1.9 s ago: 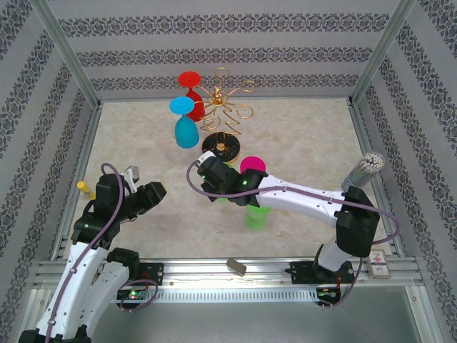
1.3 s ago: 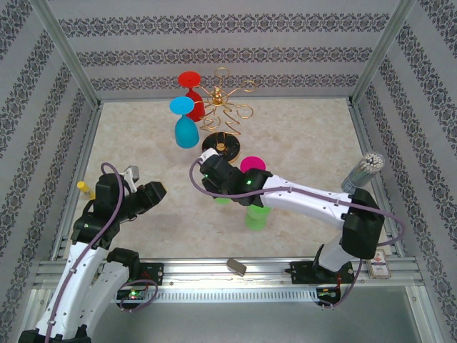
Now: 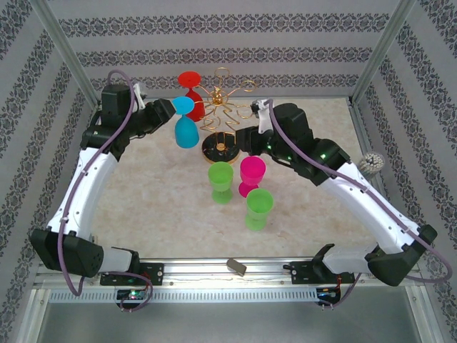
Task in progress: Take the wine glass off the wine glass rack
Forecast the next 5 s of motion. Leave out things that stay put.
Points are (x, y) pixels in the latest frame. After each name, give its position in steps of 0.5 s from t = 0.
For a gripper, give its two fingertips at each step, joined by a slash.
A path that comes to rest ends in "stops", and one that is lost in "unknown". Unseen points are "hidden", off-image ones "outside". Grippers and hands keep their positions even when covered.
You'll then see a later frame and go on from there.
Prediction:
blue wine glass: (185, 124) (185, 124) (184, 123) (181, 120) (178, 117) (185, 113) (189, 109) (187, 107) (173, 108) (159, 109) (146, 123)
robot's left gripper: (166, 115)/(174, 109) (169, 111)/(176, 105) (173, 108)/(177, 104) (174, 105)/(176, 103) (176, 101)/(176, 101) (181, 97)/(181, 97) (184, 91)/(184, 91) (186, 89)/(187, 89) (183, 86)/(183, 86) (169, 87)/(170, 87) (145, 106)/(145, 106)
robot's right gripper: (237, 134)/(244, 133) (237, 130)/(244, 129) (236, 129)/(242, 129) (236, 129)/(242, 129) (236, 129)/(242, 129) (236, 129)/(242, 128) (236, 128)/(242, 128) (236, 128)/(242, 127) (236, 127)/(242, 126) (235, 126)/(241, 126) (232, 125)/(238, 125)

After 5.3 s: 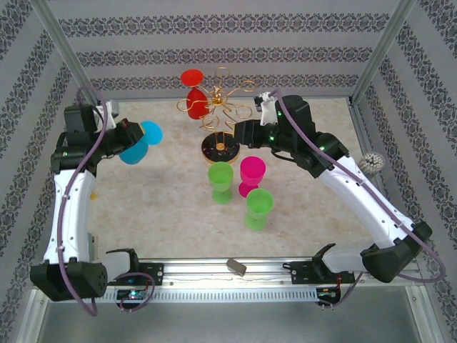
blue wine glass: (139, 144) (144, 163) (144, 160) (148, 161) (153, 161) (156, 161) stops
robot's left gripper: (143, 130)/(143, 130) (156, 162)/(157, 162) (169, 181)/(169, 181) (171, 182)/(171, 182) (171, 183)/(171, 184) (170, 186)/(171, 187) stops
robot's right gripper: (234, 129)/(240, 129) (242, 140)/(248, 140) (249, 147)/(254, 146) (250, 147)/(256, 145) (217, 147)/(224, 142) (176, 152)/(184, 142) (149, 161)/(158, 148) (146, 164)/(154, 151) (144, 161)/(153, 148) (147, 162)/(153, 150) (151, 159)/(151, 158)

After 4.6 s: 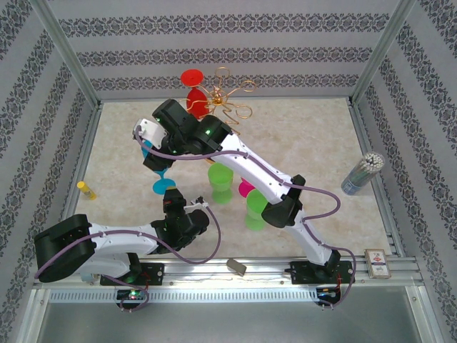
blue wine glass: (158, 161) (158, 161) (160, 154) (170, 150) (180, 146) (190, 142) (212, 150) (226, 166) (233, 181) (232, 196) (228, 207)
robot's left gripper: (170, 187)/(170, 188) (170, 188)/(170, 188) (170, 187)/(170, 189) (170, 186)/(170, 189) (169, 185)/(169, 189) (166, 184)/(167, 187) (159, 176)/(162, 181) (147, 159)/(156, 163) (141, 157)/(152, 160) (139, 159)/(151, 158) (142, 162)/(155, 160)
robot's right gripper: (147, 162)/(153, 151) (151, 159)/(151, 159) (151, 161)/(151, 161) (154, 155)/(154, 154) (163, 142)/(163, 142) (181, 142)/(181, 142) (206, 149)/(207, 149) (221, 169)/(221, 169) (228, 185)/(228, 185) (223, 203)/(224, 203) (217, 214)/(217, 214)

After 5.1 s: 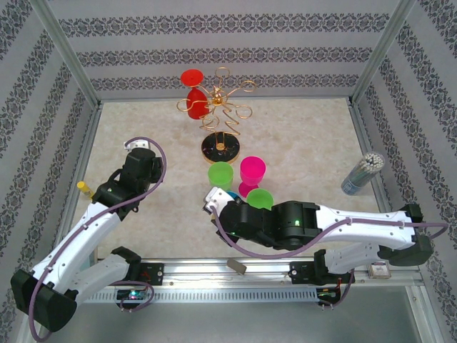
robot's left gripper: (142, 162)/(156, 161) (145, 163)/(159, 161) (146, 163)/(160, 162) (146, 163)/(161, 162) (146, 163)/(160, 162) (145, 159)/(160, 157) (152, 145)/(167, 144) (150, 112)/(166, 108) (167, 87)/(177, 80) (178, 82)/(185, 76) (181, 85)/(186, 79)
robot's right gripper: (215, 215)/(216, 215) (215, 213)/(215, 213) (215, 209)/(215, 209) (215, 209)/(215, 208) (211, 211)/(218, 205) (214, 193)/(224, 184) (225, 177)/(237, 169) (237, 155)/(248, 150) (232, 134)/(243, 131) (232, 127)/(243, 125) (233, 127)/(243, 125)

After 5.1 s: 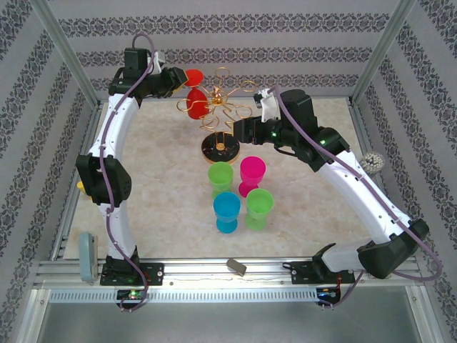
red wine glass: (195, 95) (191, 91) (188, 88) (192, 89) (196, 90) stops
robot's left gripper: (181, 84)/(186, 79) (183, 80)/(184, 78) (184, 74)/(184, 74) (187, 75)/(187, 75) (189, 74)/(189, 73) (189, 76)/(189, 76) (189, 77)/(189, 77) (189, 71)/(189, 71) (190, 75)/(190, 75) (191, 78)/(191, 77) (194, 74)/(194, 74)

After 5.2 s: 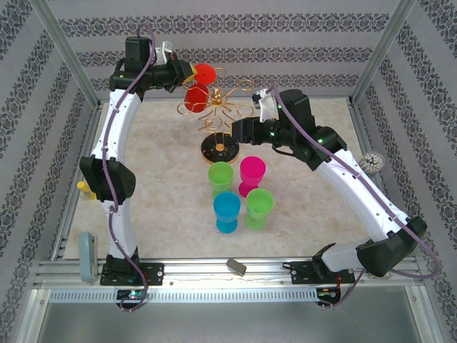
red wine glass: (199, 89) (192, 84) (172, 87) (158, 102) (150, 128) (140, 145) (131, 162) (113, 164) (114, 166) (125, 167) (134, 167)
robot's left gripper: (195, 73)/(195, 73) (187, 68)/(187, 68) (166, 65)/(166, 65) (152, 87)/(152, 86) (150, 119)/(150, 119) (157, 150)/(157, 150) (158, 170)/(158, 170) (140, 183)/(141, 183) (137, 191)/(137, 191) (139, 195)/(139, 195) (145, 197)/(145, 197)
robot's right gripper: (231, 128)/(241, 127) (231, 128)/(241, 127) (231, 128)/(241, 127) (236, 126)/(246, 124) (235, 127)/(244, 126) (231, 130)/(239, 129) (234, 145)/(242, 143) (232, 144)/(240, 142) (217, 137)/(225, 134) (187, 144)/(195, 138) (149, 161)/(158, 150)

